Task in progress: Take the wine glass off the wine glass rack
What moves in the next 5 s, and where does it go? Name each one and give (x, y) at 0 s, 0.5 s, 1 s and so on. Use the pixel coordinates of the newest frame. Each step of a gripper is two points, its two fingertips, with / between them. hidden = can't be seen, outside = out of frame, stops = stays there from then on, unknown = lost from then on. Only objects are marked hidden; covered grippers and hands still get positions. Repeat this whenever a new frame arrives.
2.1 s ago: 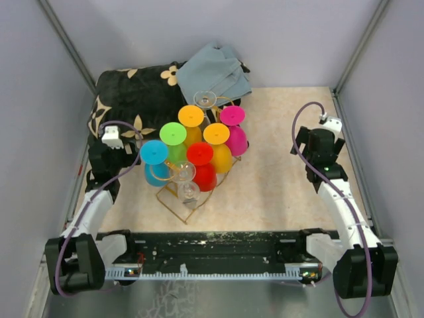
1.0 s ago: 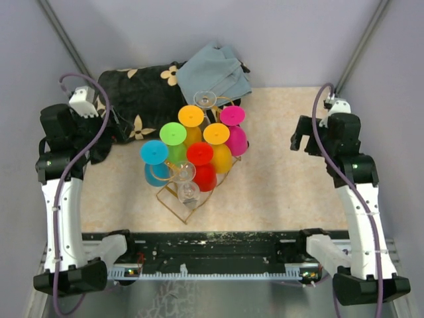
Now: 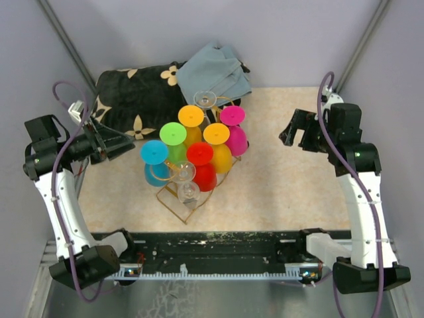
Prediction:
blue wine glass: (156, 164) (156, 164) (156, 164) (156, 163) (156, 162) (156, 162) (157, 162) (156, 161) (154, 159) (153, 158) (151, 152)
robot's left gripper: (134, 145)/(134, 138) (138, 152)/(138, 145) (143, 154)/(143, 149) (145, 152)/(145, 150) (144, 150)/(144, 150) (144, 149)/(144, 149) (144, 149)/(144, 149) (142, 145)/(142, 145) (141, 143)/(141, 143) (140, 143)/(140, 143) (138, 141)/(138, 141)

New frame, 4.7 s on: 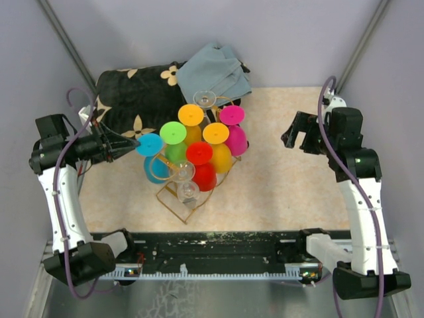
blue wine glass: (153, 158) (149, 147) (137, 117) (138, 55) (170, 48) (209, 102) (216, 132) (247, 154) (259, 168) (269, 178) (283, 174)
robot's left gripper: (139, 143)/(139, 143) (137, 139)/(137, 139) (122, 103)/(122, 103) (136, 58)/(136, 58) (172, 74)/(172, 74) (196, 136)/(196, 136) (195, 167)/(195, 167) (218, 185)/(218, 185) (233, 198)/(233, 198) (239, 201)/(239, 201) (258, 167)/(245, 193)
robot's right gripper: (283, 136)/(308, 141) (283, 136)/(308, 141) (282, 134)/(307, 139) (284, 90)/(310, 93) (283, 95)/(309, 99) (285, 89)/(309, 91) (263, 113)/(281, 115) (266, 121)/(283, 121) (269, 157)/(284, 154) (273, 165)/(279, 163) (280, 167)/(281, 167)

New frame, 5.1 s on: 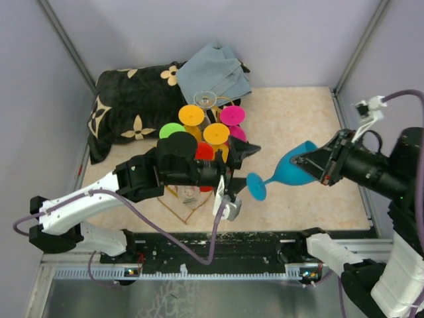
blue wine glass: (288, 170) (316, 128) (330, 121) (328, 129) (325, 136) (322, 144) stops
robot's left gripper: (261, 150)/(252, 180) (205, 24)/(240, 59) (104, 54)/(147, 71) (89, 69)/(130, 84) (108, 71)/(146, 88) (113, 72)/(150, 89) (129, 71)/(163, 85) (110, 56)/(138, 60) (133, 99)/(143, 94) (147, 117)/(147, 107) (160, 132)/(159, 123)
robot's right gripper: (292, 156)/(292, 156) (316, 110)/(316, 110) (329, 110)/(329, 110) (320, 123)/(321, 123) (317, 132)/(322, 134) (318, 122)/(334, 130) (329, 105)/(349, 114) (315, 111)/(340, 120) (279, 113)/(302, 117) (268, 117)/(291, 121) (249, 113)/(272, 116)

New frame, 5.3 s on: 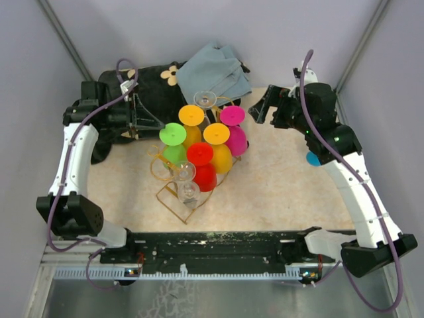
green wine glass: (174, 146) (174, 146) (174, 146) (174, 145) (175, 143) (174, 142) (171, 140) (159, 118) (154, 84) (170, 50) (217, 72)
robot's left gripper: (165, 134)/(165, 126) (166, 131)/(166, 127) (166, 131)/(166, 130) (165, 132)/(165, 132) (164, 129)/(164, 129) (162, 126)/(162, 126) (158, 123)/(158, 123) (150, 115)/(150, 115) (154, 90)/(154, 90) (172, 67)/(172, 67) (202, 79)/(202, 79)
robot's right gripper: (250, 110)/(273, 113) (250, 110)/(273, 113) (250, 109)/(274, 113) (252, 111)/(275, 114) (252, 113)/(276, 116) (252, 114)/(276, 117) (253, 114)/(277, 117) (253, 114)/(277, 117) (254, 109)/(279, 111) (256, 99)/(283, 100) (262, 82)/(289, 85)

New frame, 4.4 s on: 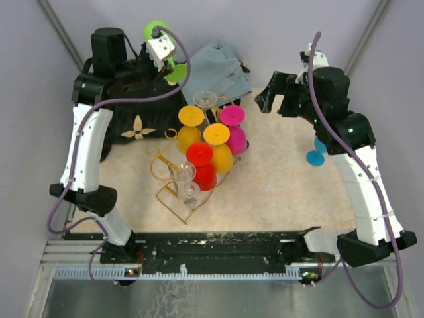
green wine glass: (163, 47) (210, 69) (258, 91) (282, 135) (290, 162) (295, 170) (308, 155) (311, 122) (306, 100) (314, 107) (308, 124)
robot's left gripper: (173, 70)/(173, 70) (195, 73)/(195, 73) (252, 125)/(252, 125) (260, 171)/(260, 171) (258, 195)/(258, 195) (270, 189)/(270, 189) (289, 157)/(276, 171) (248, 68)/(275, 102) (197, 61)/(234, 92) (196, 70)/(231, 100) (191, 69)/(227, 99)
robot's right gripper: (256, 98)/(283, 100) (260, 90)/(287, 92) (285, 66)/(315, 71) (316, 102)/(349, 105) (291, 139)/(318, 138) (284, 162)/(302, 161) (299, 158)/(300, 158) (299, 94)/(300, 95) (313, 83)/(314, 84) (309, 95)/(310, 95) (303, 115)/(304, 116)

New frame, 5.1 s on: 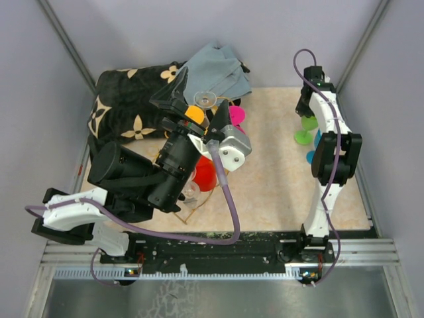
robot's left gripper: (191, 69)/(227, 99) (191, 69)/(227, 99) (201, 73)/(235, 104) (196, 57)/(231, 85) outside/(157, 16) (124, 69)/(146, 69) (159, 107)/(166, 95) (166, 117)/(169, 104) (174, 119)/(177, 107) (180, 116)/(181, 108) (182, 114)/(183, 110)
robot's right gripper: (303, 117)/(304, 117) (309, 119)/(310, 120) (303, 108)/(317, 113) (318, 68)/(338, 77) (321, 80)/(344, 89) (317, 93)/(341, 101) (282, 95)/(306, 101) (264, 98)/(289, 102) stops

